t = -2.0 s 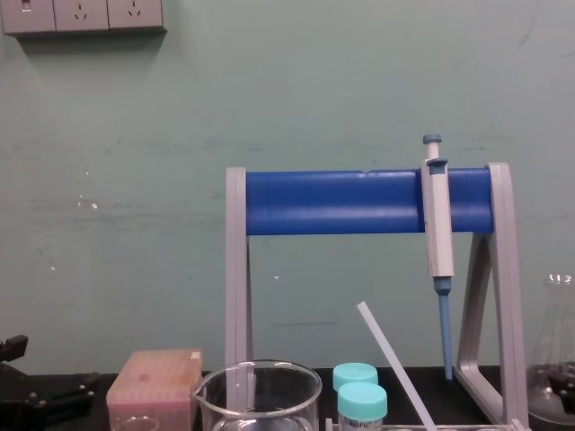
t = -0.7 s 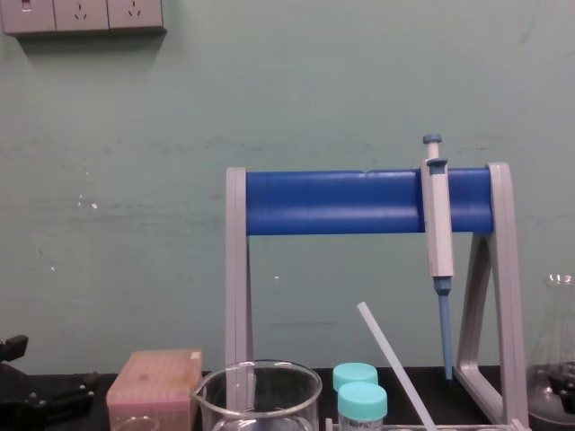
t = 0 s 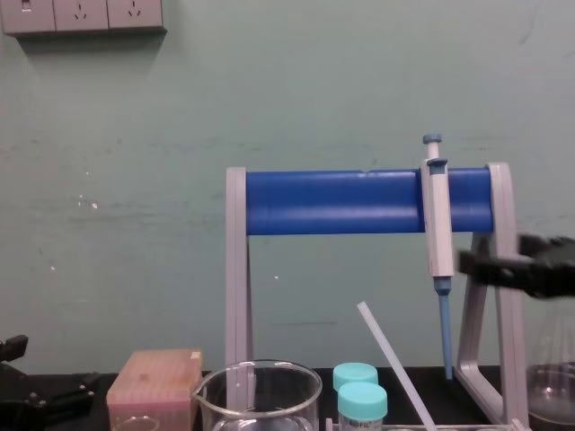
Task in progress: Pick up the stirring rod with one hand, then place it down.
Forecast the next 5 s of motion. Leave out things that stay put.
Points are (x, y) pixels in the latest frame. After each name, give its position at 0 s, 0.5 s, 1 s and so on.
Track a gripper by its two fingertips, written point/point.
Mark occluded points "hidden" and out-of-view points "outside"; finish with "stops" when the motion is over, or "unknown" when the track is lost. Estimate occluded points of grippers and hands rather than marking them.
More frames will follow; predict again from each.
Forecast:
white stirring rod: (426, 415) (426, 415) (426, 415) (426, 415) (426, 415) (426, 415) (426, 415) (434, 411) (429, 357) (443, 235) (462, 146)
right gripper: (461, 262)/(520, 244) (343, 260)/(394, 242) (331, 333)/(383, 308) (332, 342)/(385, 315) (334, 351)/(386, 322) (337, 353)/(384, 327) (349, 346)/(372, 332) (361, 339)/(369, 333) (366, 271)/(374, 266) (394, 141)/(403, 136) (422, 54)/(431, 49)

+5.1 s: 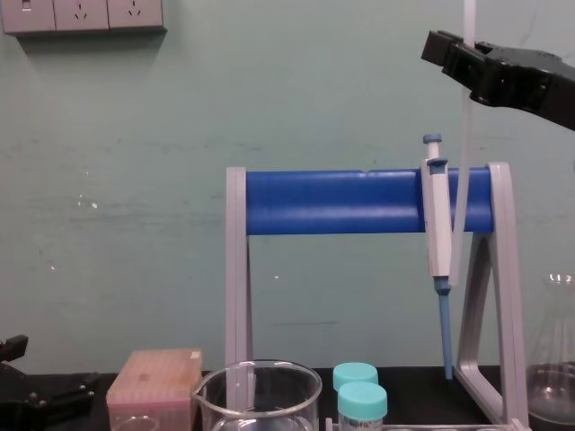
white stirring rod: (465, 139) (470, 153) (470, 158) (470, 163) (470, 167) (471, 171) (469, 178) (468, 184) (466, 200) (465, 254) (455, 312)
right gripper: (426, 48)/(434, 43) (429, 57)/(437, 53) (428, 64)/(436, 59) (427, 68)/(435, 63) (427, 72)/(435, 68) (427, 76)/(435, 72) (425, 82)/(433, 78) (422, 88)/(430, 83) (420, 103)/(428, 98) (414, 156)/(422, 151) (403, 211)/(411, 206)

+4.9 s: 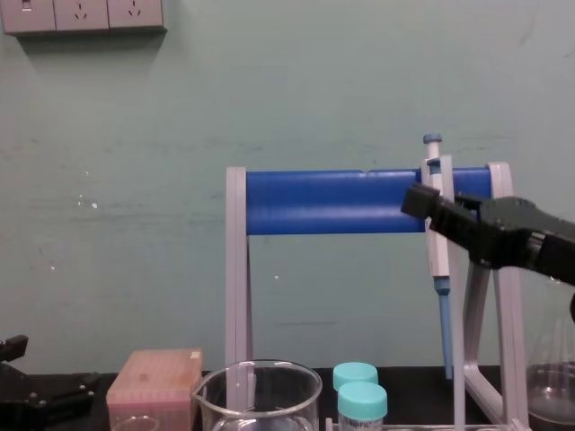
white stirring rod: (456, 303) (449, 348) (445, 386) (444, 400) (444, 403) (442, 407) (436, 413) (432, 417) stops
right gripper: (405, 202)/(413, 197) (396, 247)/(403, 242) (389, 284)/(397, 279) (385, 300)/(395, 294) (380, 305)/(393, 296) (390, 297)/(413, 285) (420, 268)/(465, 253) (472, 290)/(509, 275) (540, 368)/(535, 357) (538, 362)/(533, 352) (537, 361)/(533, 350)

